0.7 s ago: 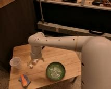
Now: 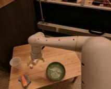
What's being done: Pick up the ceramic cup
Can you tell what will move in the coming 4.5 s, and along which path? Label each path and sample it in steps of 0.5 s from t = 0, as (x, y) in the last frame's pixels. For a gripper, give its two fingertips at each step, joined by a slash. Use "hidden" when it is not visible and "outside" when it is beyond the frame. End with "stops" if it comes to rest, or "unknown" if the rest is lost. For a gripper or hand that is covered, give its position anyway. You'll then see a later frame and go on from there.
clear plastic cup: (16, 63) (16, 63) (16, 63) (16, 63) (16, 63) (16, 63) (16, 63) (16, 63) (17, 63) (18, 63)
robot's right gripper: (42, 62)/(28, 66) (42, 62)/(28, 66) (42, 62)/(28, 66) (41, 57)/(27, 61) (36, 53)/(22, 57) (29, 54)/(15, 59) (29, 57)/(16, 61) (25, 60)/(16, 63) (23, 62)/(18, 64) (22, 61)/(22, 62)

